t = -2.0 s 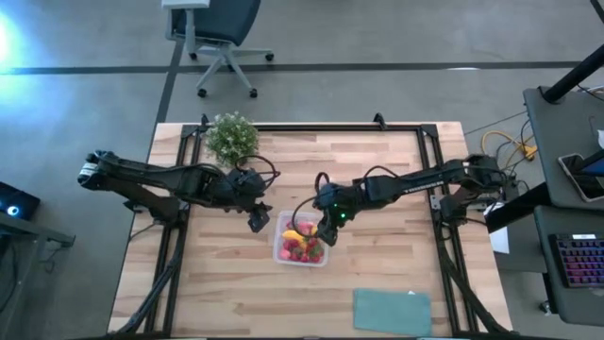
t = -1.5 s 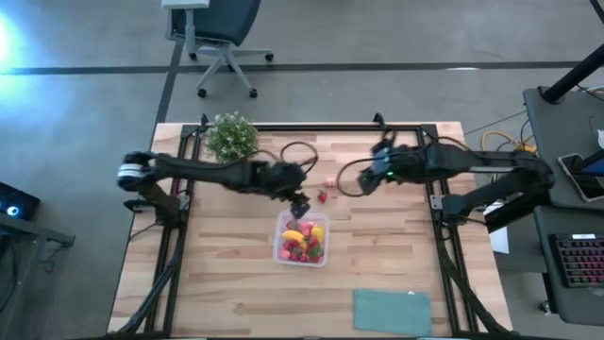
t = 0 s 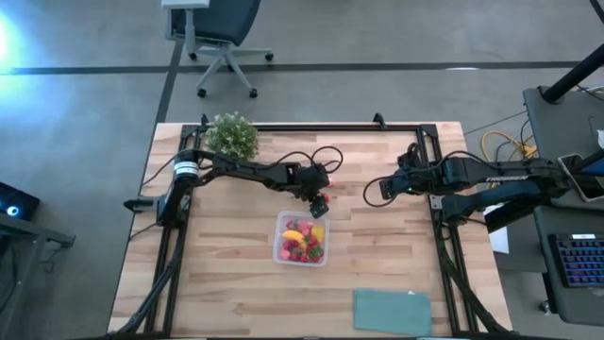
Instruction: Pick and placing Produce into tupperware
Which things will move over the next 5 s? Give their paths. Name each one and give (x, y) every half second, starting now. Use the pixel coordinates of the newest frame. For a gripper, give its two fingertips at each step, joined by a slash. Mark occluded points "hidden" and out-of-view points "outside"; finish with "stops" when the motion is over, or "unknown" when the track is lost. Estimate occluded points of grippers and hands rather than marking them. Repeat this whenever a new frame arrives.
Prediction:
robot's left gripper: (321, 193)/(326, 202) (326, 190)/(328, 201) (329, 191)/(327, 203) (330, 192)/(329, 204) (328, 199)/(326, 211) (330, 191)/(324, 202) (332, 192)/(327, 203) (328, 193)/(325, 200) (330, 183)/(328, 190) (301, 220)/(299, 229) (293, 237)/(295, 247)
robot's right gripper: (385, 181)/(396, 177) (385, 181)/(396, 177) (385, 181)/(396, 177) (385, 181)/(396, 177) (385, 180)/(397, 176) (385, 180)/(397, 176) (385, 180)/(397, 176) (385, 180)/(397, 176) (385, 180)/(397, 176) (384, 188)/(395, 182) (368, 188)/(378, 180)

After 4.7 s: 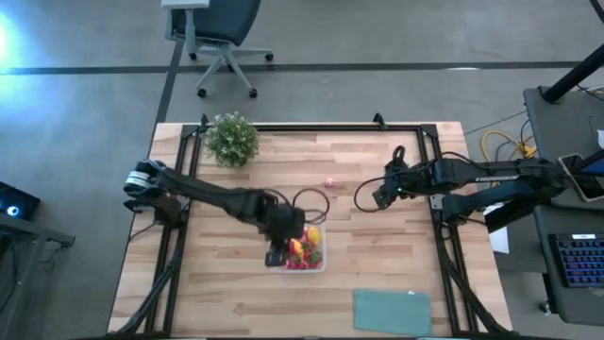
pink strawberry: (329, 182) (329, 182) (329, 182) hidden hidden hidden hidden hidden (304, 231) stops
robot's left gripper: (293, 240)/(292, 248) (290, 233)/(292, 247) (267, 203)/(274, 218) (257, 190)/(265, 204) (255, 190)/(263, 204) (255, 190)/(263, 204) (255, 190)/(263, 204) (255, 190)/(263, 204) (249, 182)/(258, 197) (241, 177)/(249, 190) (240, 177)/(247, 190)
robot's right gripper: (380, 191)/(390, 185) (361, 184)/(370, 176) (341, 189)/(349, 181) (326, 187)/(333, 178) (325, 189)/(332, 180) (324, 188)/(330, 180) (325, 186)/(329, 181) (323, 192)/(327, 186) (315, 233)/(318, 226) (312, 238)/(315, 230) (307, 238)/(310, 229)

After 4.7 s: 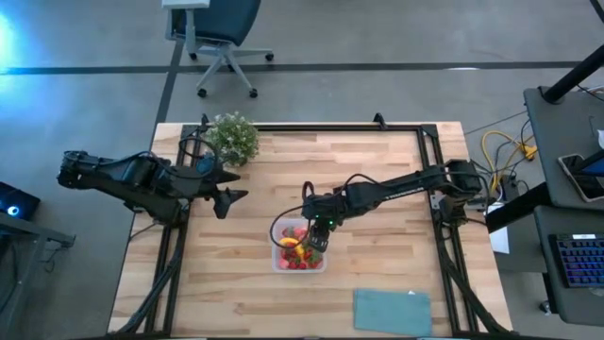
robot's left gripper: (240, 176)/(247, 190) (239, 177)/(247, 191) (239, 173)/(245, 188) (217, 171)/(215, 187) (211, 166)/(212, 182) (224, 175)/(226, 190) (225, 177)/(230, 188) (234, 187)/(237, 200) (238, 198)/(238, 214) stops
robot's right gripper: (312, 236)/(315, 228) (300, 239)/(304, 225) (308, 223)/(308, 204) (350, 199)/(353, 183) (388, 194)/(383, 178) (402, 205)/(393, 188) (390, 199)/(386, 185) (392, 206)/(387, 189) (392, 217)/(385, 200) (391, 215)/(385, 198) (388, 210)/(384, 193)

